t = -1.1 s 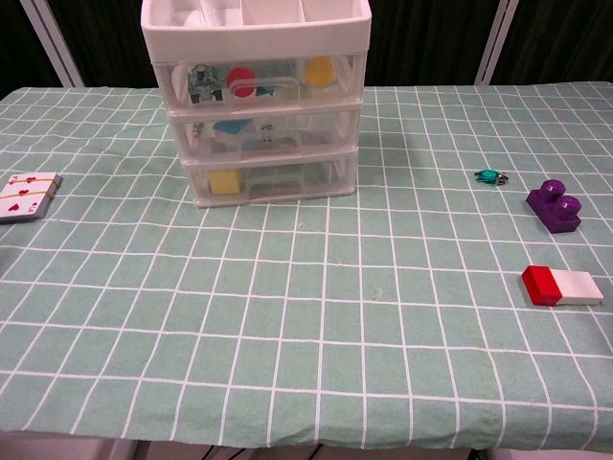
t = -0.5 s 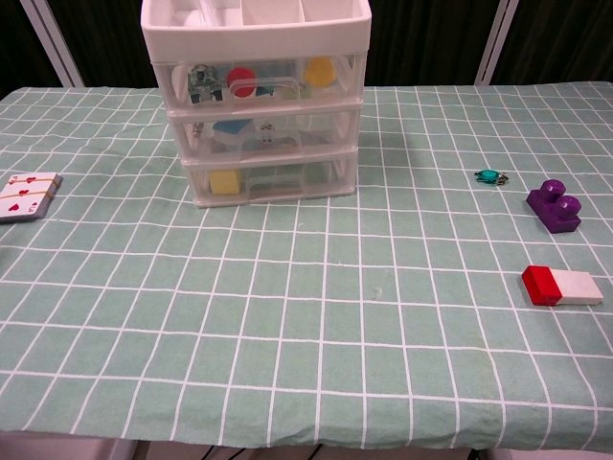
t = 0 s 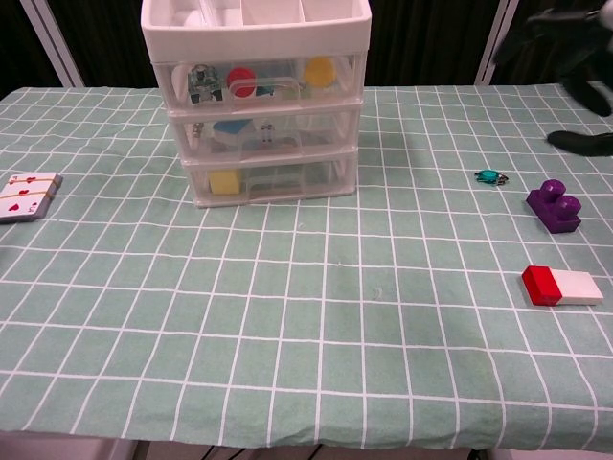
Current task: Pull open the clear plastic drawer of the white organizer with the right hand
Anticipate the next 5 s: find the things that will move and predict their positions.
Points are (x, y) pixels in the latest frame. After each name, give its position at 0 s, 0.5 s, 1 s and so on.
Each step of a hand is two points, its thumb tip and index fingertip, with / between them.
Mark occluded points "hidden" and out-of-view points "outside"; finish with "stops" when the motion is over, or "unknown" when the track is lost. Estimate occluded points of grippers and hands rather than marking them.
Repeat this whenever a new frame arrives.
clear plastic drawer: (262, 83) (262, 83) (262, 83) (255, 85) (243, 87) (242, 96) (242, 98) (242, 98) (245, 107) (249, 126) (249, 126)
white drawer organizer: (262, 98) (262, 98) (262, 98) (257, 98) (247, 98) stops
round yellow toy: (320, 72) (320, 72) (320, 72) (315, 74) (308, 76) (311, 90) (311, 92) (311, 92) (315, 103) (326, 129) (326, 129)
right robot hand: (548, 139)/(497, 61) (361, 173)/(317, 104) (282, 151)/(255, 104) (252, 140)/(227, 104) (245, 139)/(215, 106) (253, 178)/(223, 121) (319, 144)/(276, 57) (345, 130)/(307, 57) (340, 140)/(307, 118) (370, 172)/(321, 137) (406, 71)/(339, 22)

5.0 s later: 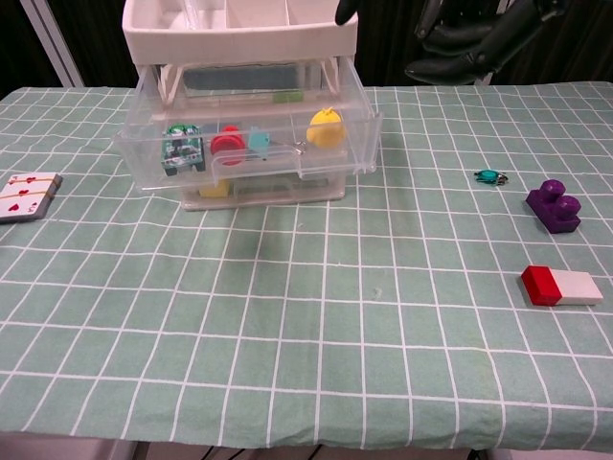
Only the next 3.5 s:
round yellow toy: (326, 129) (326, 129) (326, 129) (324, 128) (320, 125) (288, 65) (459, 97) (394, 249)
right robot hand: (406, 71)/(339, 22) (360, 75)/(315, 53) (336, 110)/(286, 85) (341, 134)/(290, 108) (333, 137)/(300, 117) (304, 83)/(271, 57) (467, 117)/(442, 88) (406, 263)/(380, 241)

